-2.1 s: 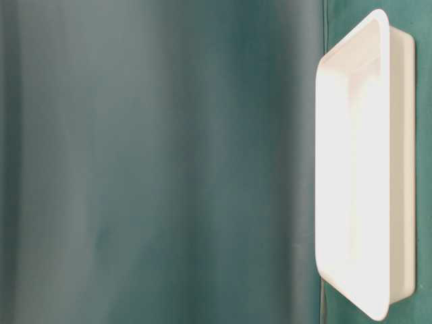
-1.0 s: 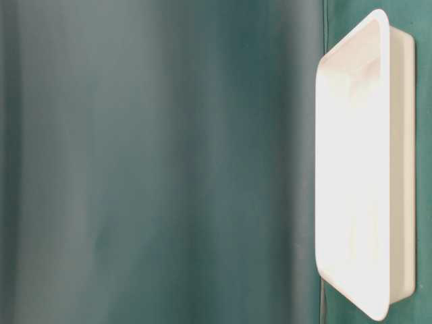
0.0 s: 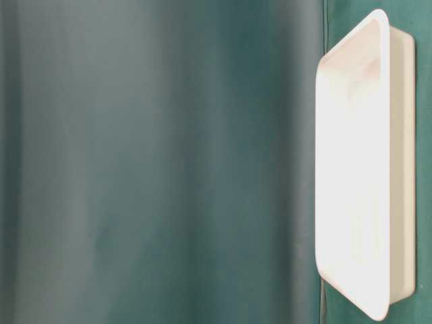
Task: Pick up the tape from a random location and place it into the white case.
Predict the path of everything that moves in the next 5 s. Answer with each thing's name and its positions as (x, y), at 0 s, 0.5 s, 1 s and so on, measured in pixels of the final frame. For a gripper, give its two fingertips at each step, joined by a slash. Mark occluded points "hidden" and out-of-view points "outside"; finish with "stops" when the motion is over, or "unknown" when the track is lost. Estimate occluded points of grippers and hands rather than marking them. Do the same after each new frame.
left gripper: outside (128, 307)/(140, 309) (144, 219)/(155, 227) (161, 129)/(170, 144) (178, 41)/(186, 62) (272, 55)/(275, 60) (314, 78)/(315, 83) (313, 78)/(314, 83) (320, 77)/(321, 82) (325, 76)/(325, 81) outside

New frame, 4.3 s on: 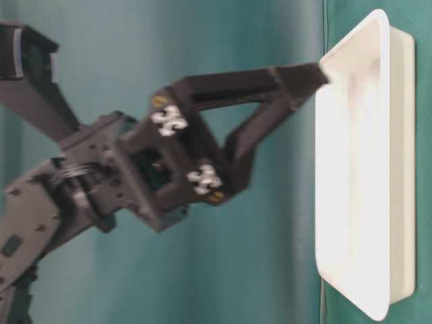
white tape roll: hidden hidden hidden hidden hidden hidden hidden (390, 92) (249, 98) (205, 102) (205, 105)
left gripper: (325, 76)/(325, 81) outside outside outside outside outside outside outside (269, 91)/(253, 106) (221, 97)/(207, 109) (221, 100)/(207, 112)

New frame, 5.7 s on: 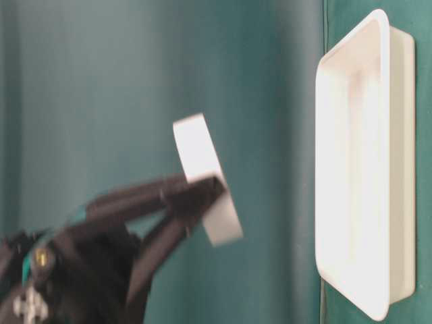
white tape roll: (208, 179) (204, 207) (196, 190) (192, 202) (188, 202) (192, 202) (214, 198) (237, 195) (303, 181) (343, 184) (347, 184)
left gripper: (223, 186)/(205, 180) (219, 216)/(201, 205) (205, 184)/(196, 191) (198, 190)/(190, 200) (194, 189)/(186, 200) (198, 188)/(191, 200) (221, 185)/(212, 196) (245, 180)/(235, 193) (315, 167)/(304, 181) (358, 169)/(343, 184) (362, 168)/(345, 183)

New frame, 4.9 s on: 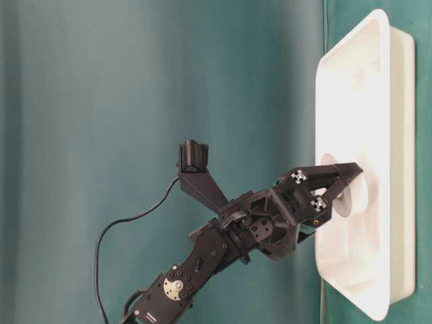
white tape roll: (344, 184) (359, 182) (365, 182) stops
left gripper: (361, 169)/(346, 184) (365, 166)/(342, 181) (301, 166)/(287, 182) (283, 163)/(270, 177) (292, 171)/(286, 174) (231, 233)/(234, 246) outside outside outside outside outside

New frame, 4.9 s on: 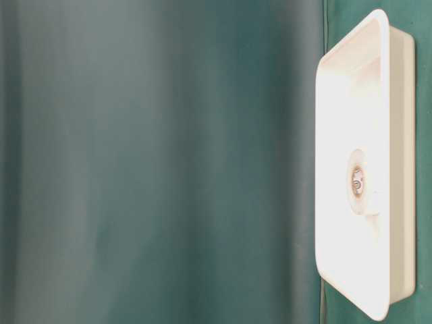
right gripper: outside outside outside outside (340, 128)/(321, 140) (366, 125)/(349, 139) (393, 121)/(376, 138) (419, 117)/(404, 138) (427, 120)/(412, 141) outside outside

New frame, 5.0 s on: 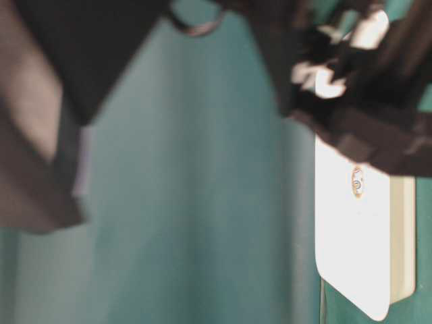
yellow tape roll: hidden hidden hidden hidden hidden hidden hidden (323, 98) (192, 85) (167, 91) (189, 104)
right gripper: outside outside outside outside outside outside outside (358, 17)/(331, 84) (199, 11)/(184, 71) (169, 33)/(156, 82) (194, 65)/(179, 100)

